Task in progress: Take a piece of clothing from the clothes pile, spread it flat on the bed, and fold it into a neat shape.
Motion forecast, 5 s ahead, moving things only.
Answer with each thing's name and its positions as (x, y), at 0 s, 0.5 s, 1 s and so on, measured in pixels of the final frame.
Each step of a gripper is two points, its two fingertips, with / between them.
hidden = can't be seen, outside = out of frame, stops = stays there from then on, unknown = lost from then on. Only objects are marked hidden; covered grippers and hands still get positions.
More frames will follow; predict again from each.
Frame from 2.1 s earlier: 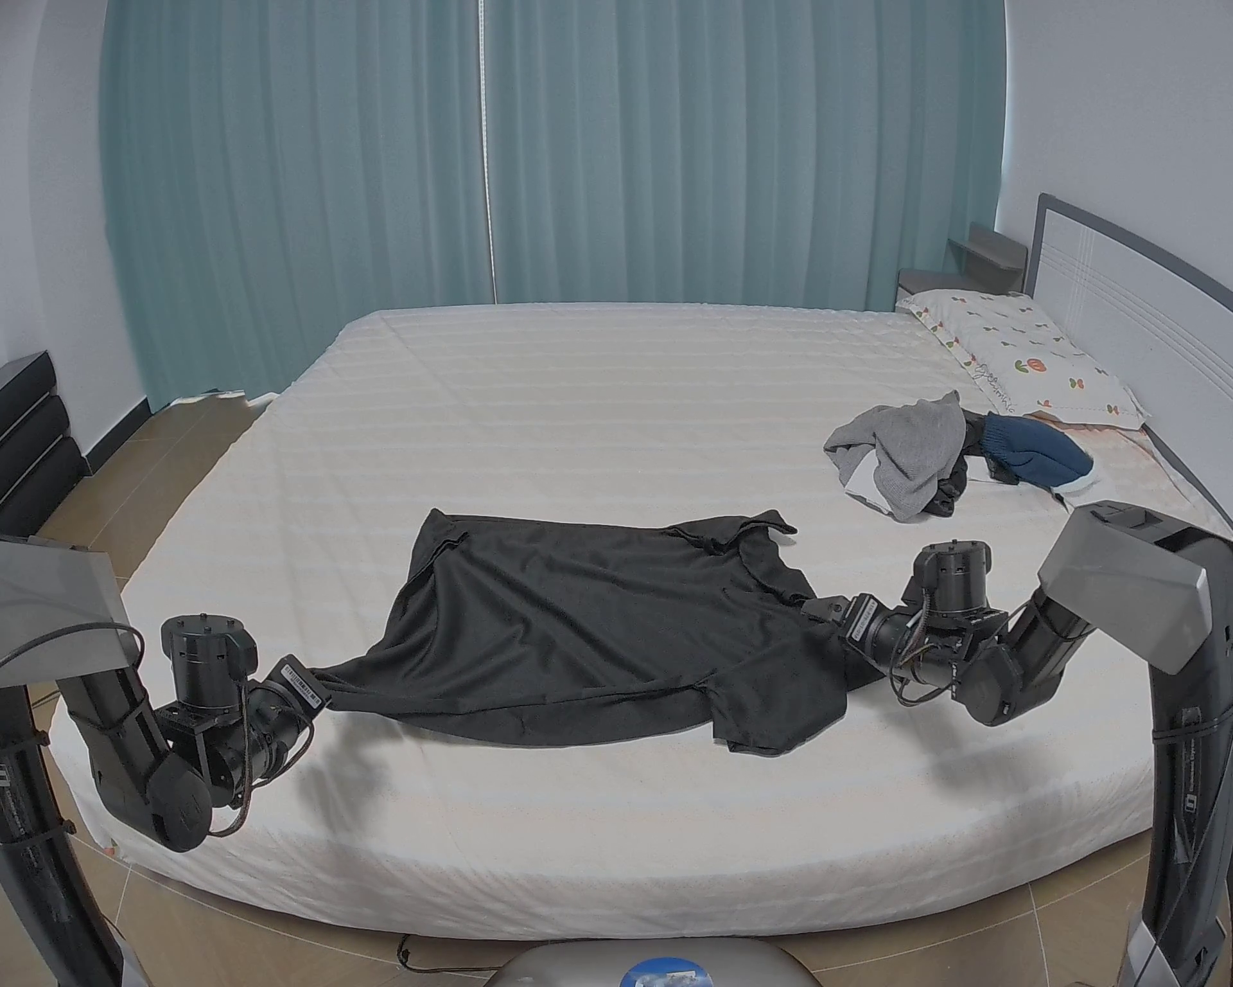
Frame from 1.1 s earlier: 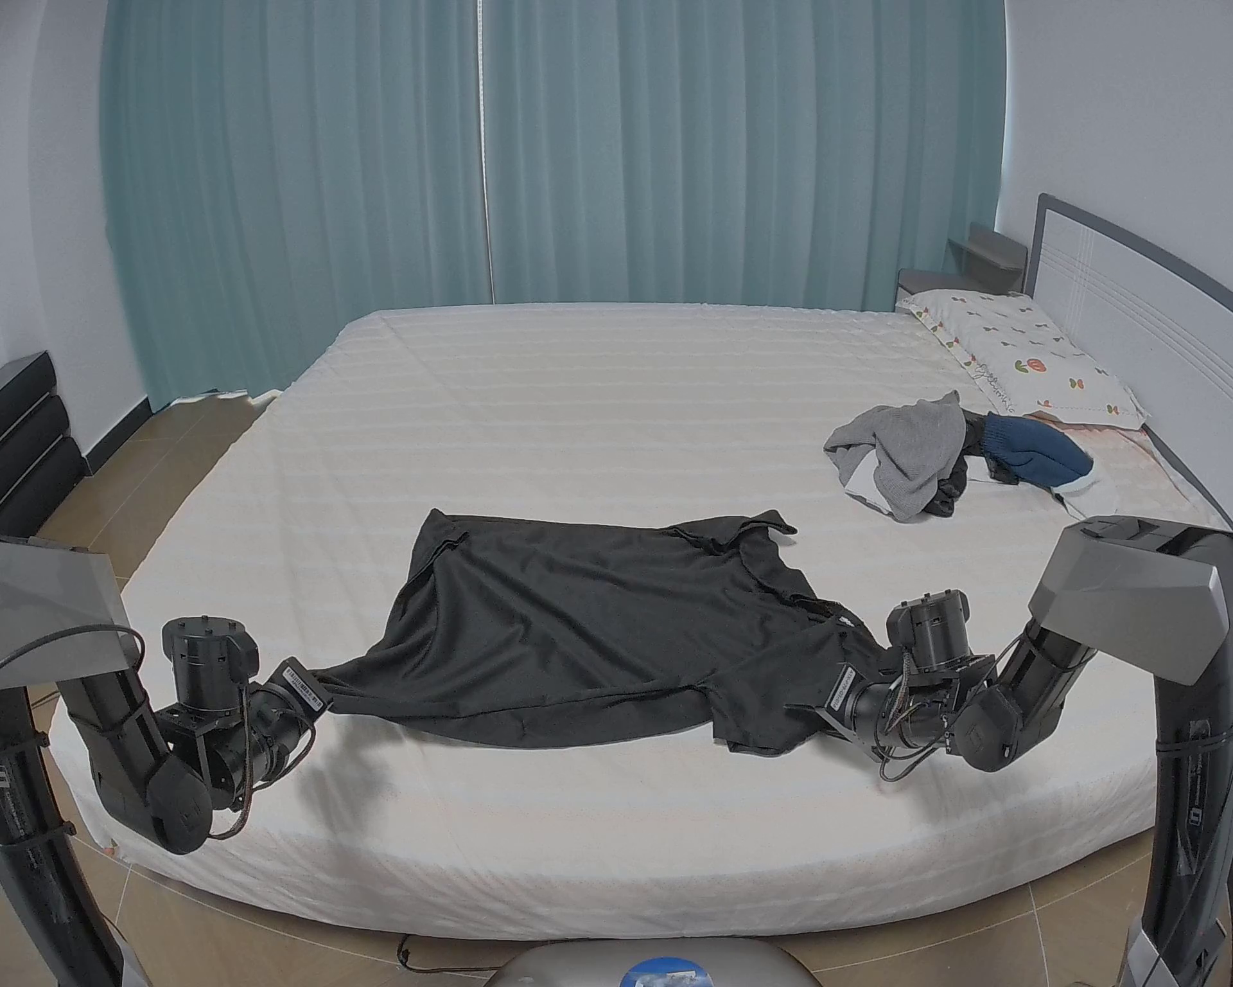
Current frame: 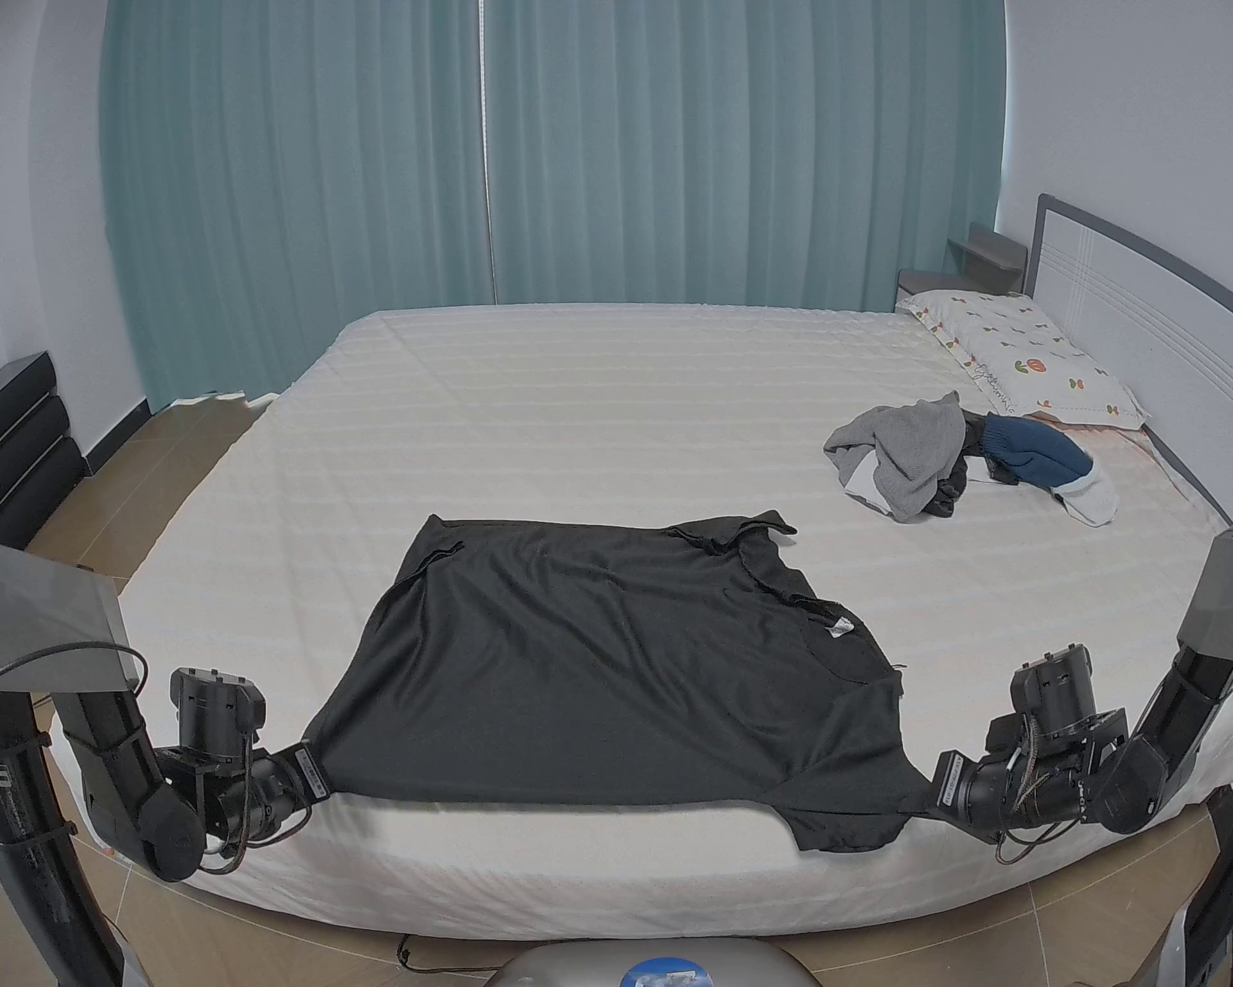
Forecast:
black T-shirt: (613, 673) (615, 698) (615, 702) (617, 704) (622, 704) (635, 709) (638, 731) (634, 734) (665, 738) (665, 750) (666, 761)
robot's left gripper: (307, 781)/(312, 780) (304, 815)/(309, 815) (275, 828)/(350, 815) (278, 789)/(353, 762) (279, 784)/(353, 756) (284, 777)/(353, 740) (286, 771)/(354, 732) (287, 771)/(355, 732) (287, 771)/(355, 732) (292, 752)/(357, 708) (315, 700)/(380, 653)
robot's right gripper: (907, 803)/(910, 805) (911, 856)/(915, 857) (874, 816)/(934, 838) (864, 735)/(925, 765) (863, 708)/(918, 751) stops

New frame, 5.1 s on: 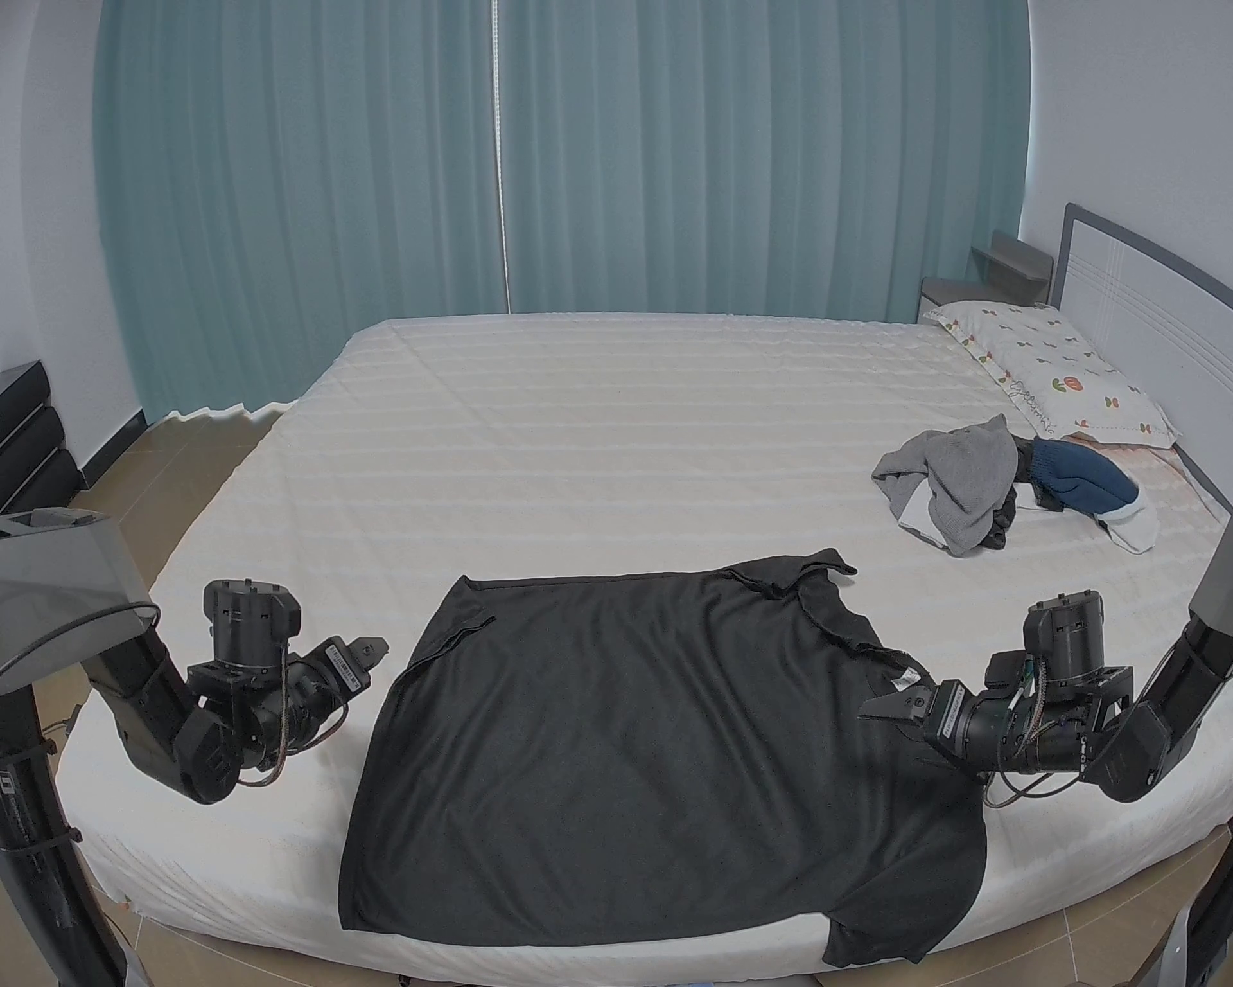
robot's left gripper: (318, 690)/(385, 643) (365, 614)/(432, 564) (440, 622)/(504, 572) (475, 644)/(539, 598) (443, 613)/(499, 566) (393, 577)/(443, 528) (373, 597)/(423, 547) (403, 588)/(422, 569) (406, 577)/(408, 574) stops
robot's right gripper: (866, 702)/(920, 745) (865, 706)/(919, 749) (859, 717)/(914, 758) (857, 722)/(912, 762) (856, 724)/(912, 764) (855, 727)/(911, 767) (854, 724)/(909, 764) (851, 687)/(905, 728) (853, 587)/(905, 630) (841, 600)/(898, 621) (797, 575)/(857, 601)

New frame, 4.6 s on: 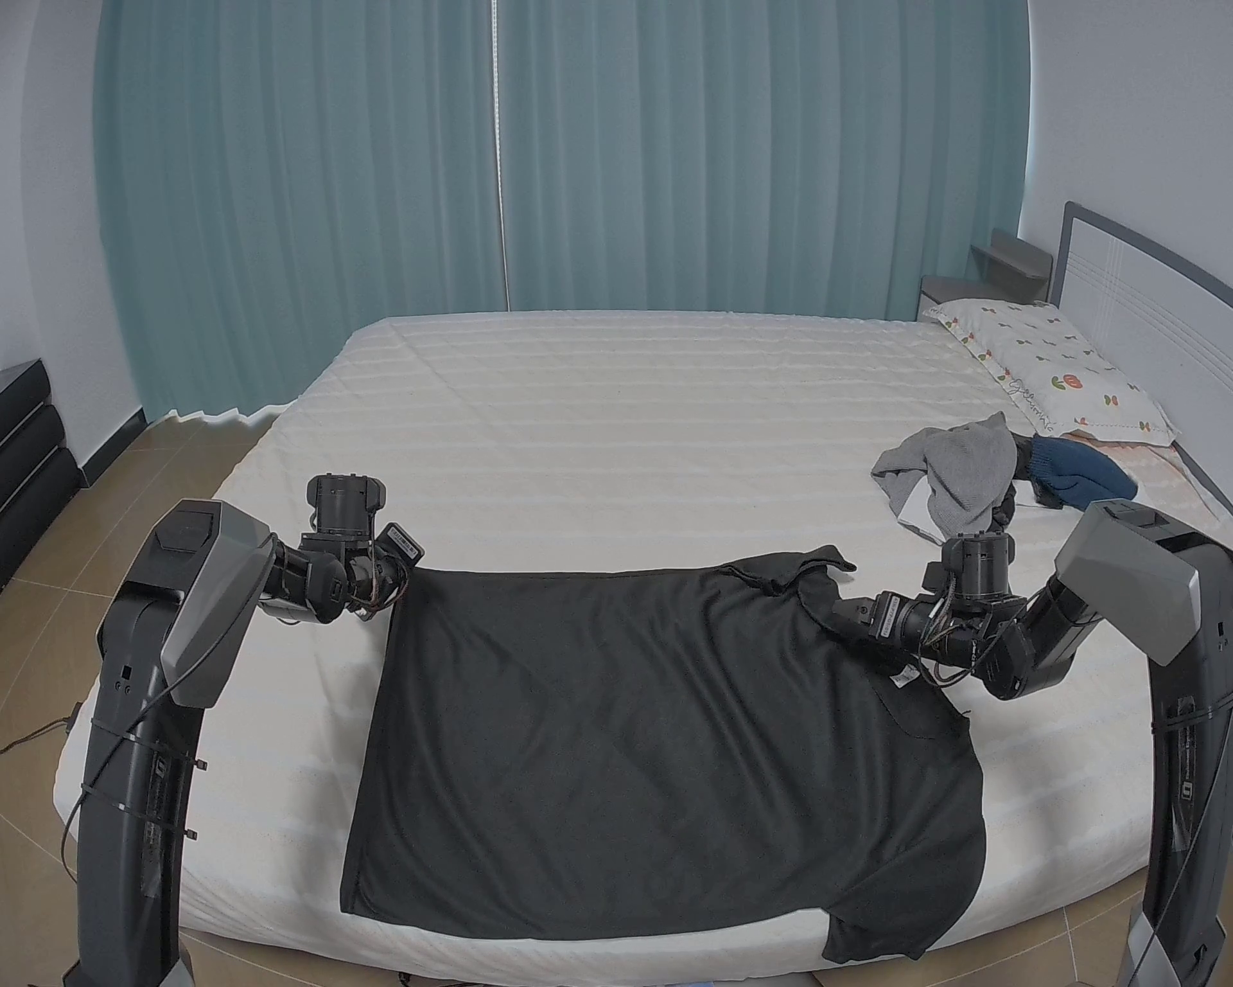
robot's right gripper: (838, 594)/(896, 614) (780, 581)/(841, 607) (818, 601)/(874, 630) (871, 576)/(924, 604) (831, 546)/(886, 574) (767, 570)/(824, 594) (828, 545)/(879, 573) (866, 537)/(915, 567) (874, 550)/(921, 580) (866, 567)/(911, 593) (889, 574)/(892, 576)

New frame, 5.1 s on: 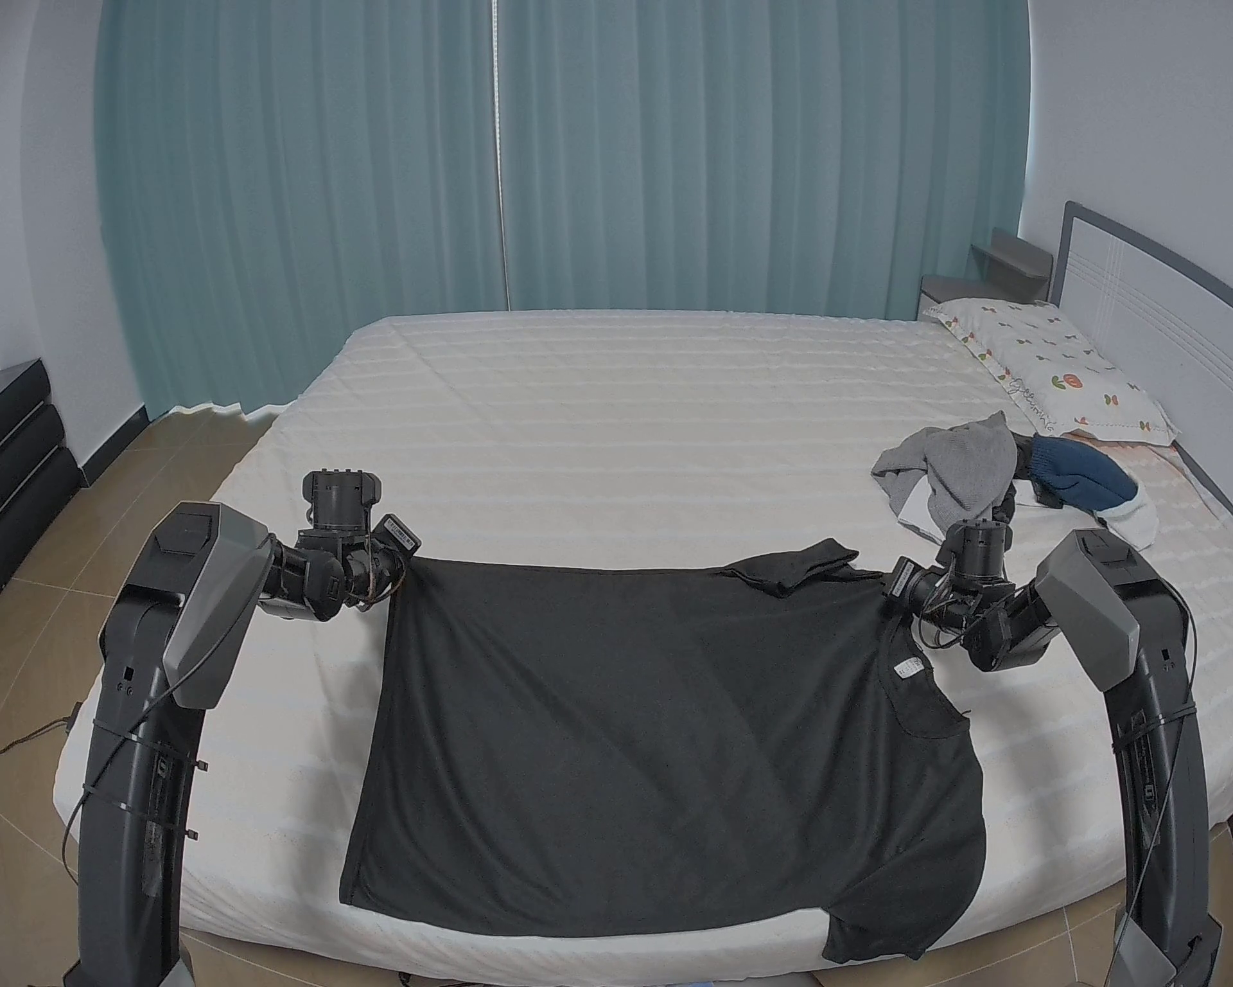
black T-shirt: (663, 748) (666, 731) (669, 719) (669, 719) (669, 721) (669, 721) (669, 721) (669, 715) (670, 684) (662, 657) (618, 656)
robot's left gripper: (398, 557)/(401, 554) (394, 545)/(396, 542) (396, 550)/(398, 547) (387, 569)/(414, 539) (364, 580)/(408, 528) (339, 603)/(386, 545) (319, 712)/(368, 642) (313, 759)/(361, 689) (316, 766)/(363, 696) stops
robot's right gripper: (891, 568)/(894, 570) (900, 524)/(903, 526) (895, 510)/(898, 512) (869, 520)/(908, 543) (878, 534)/(927, 565) (916, 585)/(965, 623) (952, 687)/(1000, 726) (938, 727)/(980, 772) (939, 730)/(981, 775) (939, 720)/(980, 764) (928, 729)/(973, 769)

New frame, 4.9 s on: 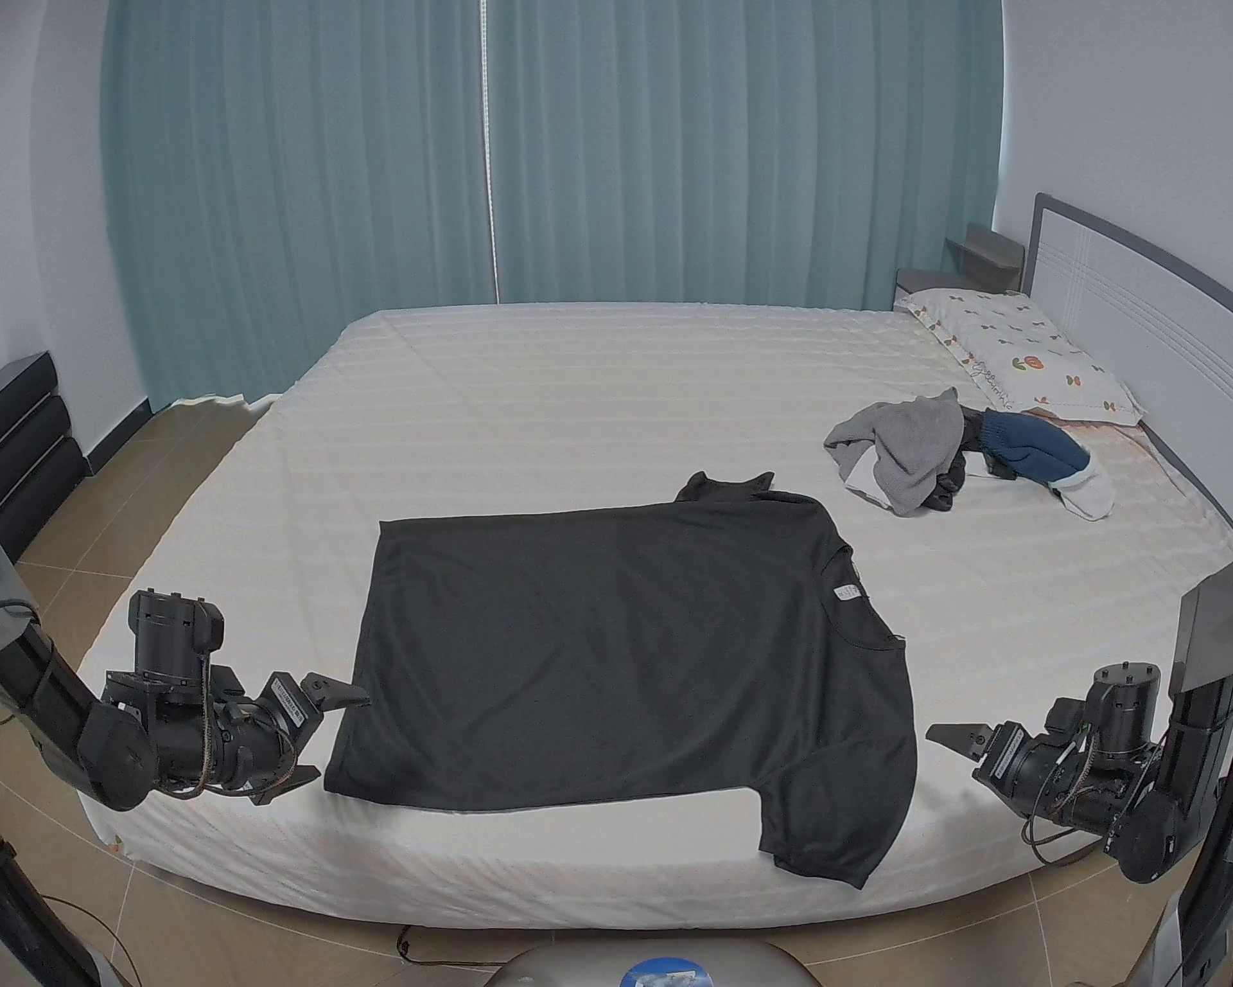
black T-shirt: (622, 657) (606, 652) (605, 640) (605, 636) (603, 636) (601, 634) (603, 634) (610, 641) (614, 649) stops
robot's left gripper: (317, 770)/(365, 700) (311, 778)/(360, 710) (314, 778)/(365, 714) (319, 764)/(373, 706) (338, 748)/(342, 744) (327, 754)/(331, 750) (326, 753)/(330, 750) (324, 766)/(328, 763) (322, 779)/(326, 776) (301, 791)/(360, 742) (316, 777)/(375, 747)
robot's right gripper: (934, 724)/(978, 765) (909, 742)/(957, 779) (894, 731)/(942, 767) (884, 720)/(932, 755) (877, 722)/(926, 756) (853, 723)/(903, 755) (889, 754)/(892, 756) (913, 774)/(916, 775) stops

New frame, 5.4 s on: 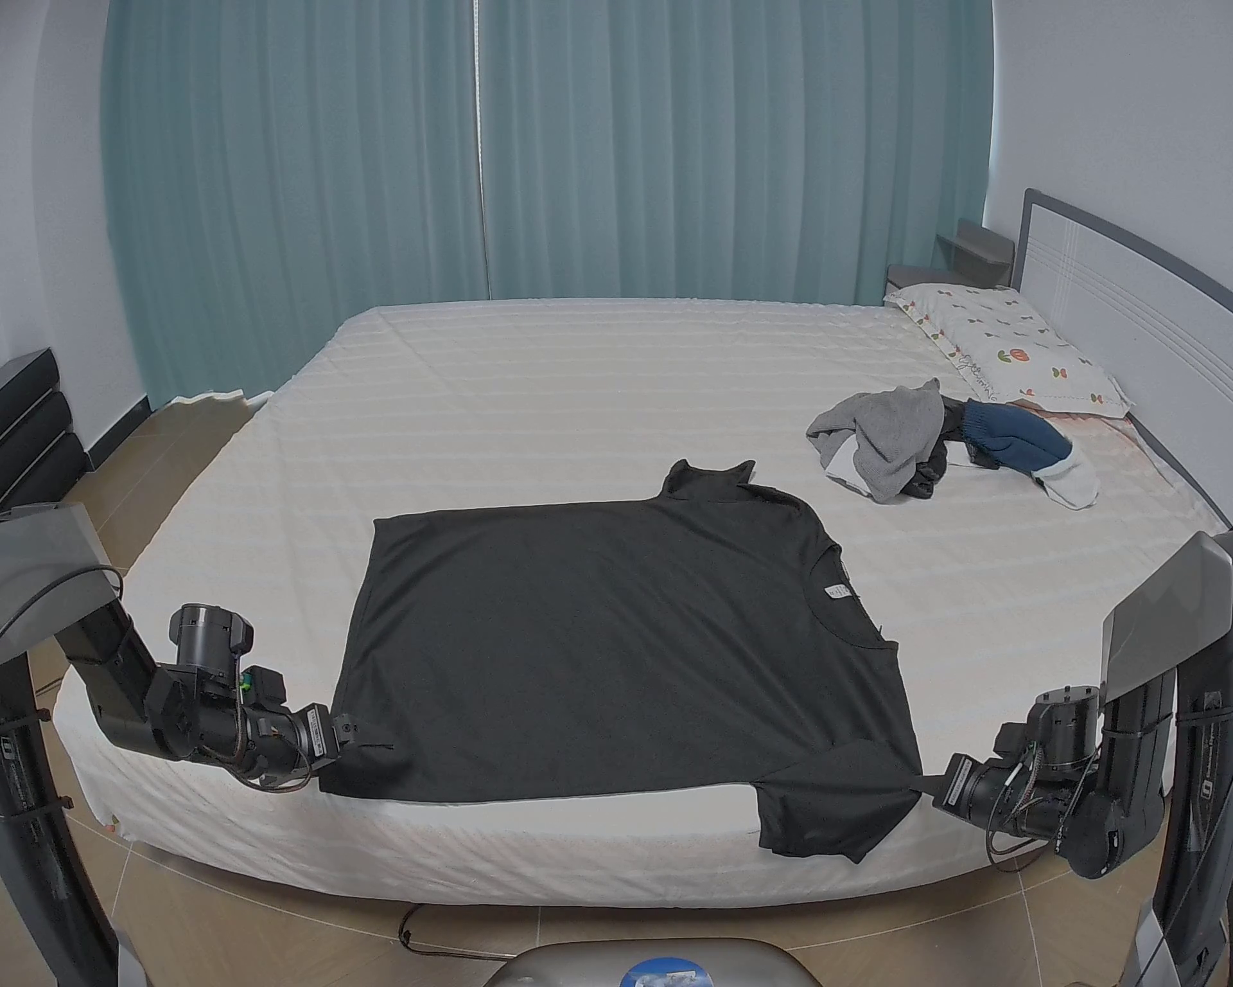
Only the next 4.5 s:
robot's left gripper: (329, 769)/(391, 743) (328, 777)/(394, 758) (353, 776)/(356, 775) (333, 775)/(336, 773) (332, 766)/(335, 764) (332, 766)/(335, 764) (332, 766)/(336, 764) (332, 766)/(335, 764) (327, 762)/(331, 760) (311, 777)/(315, 775)
robot's right gripper: (919, 773)/(922, 774) (919, 770)/(922, 771) (919, 770)/(922, 771) (919, 746)/(921, 747) (896, 703)/(901, 705) (870, 722)/(911, 733) (859, 742)/(898, 749) (897, 746)/(899, 746) (908, 762)/(911, 762) (918, 791)/(920, 791)

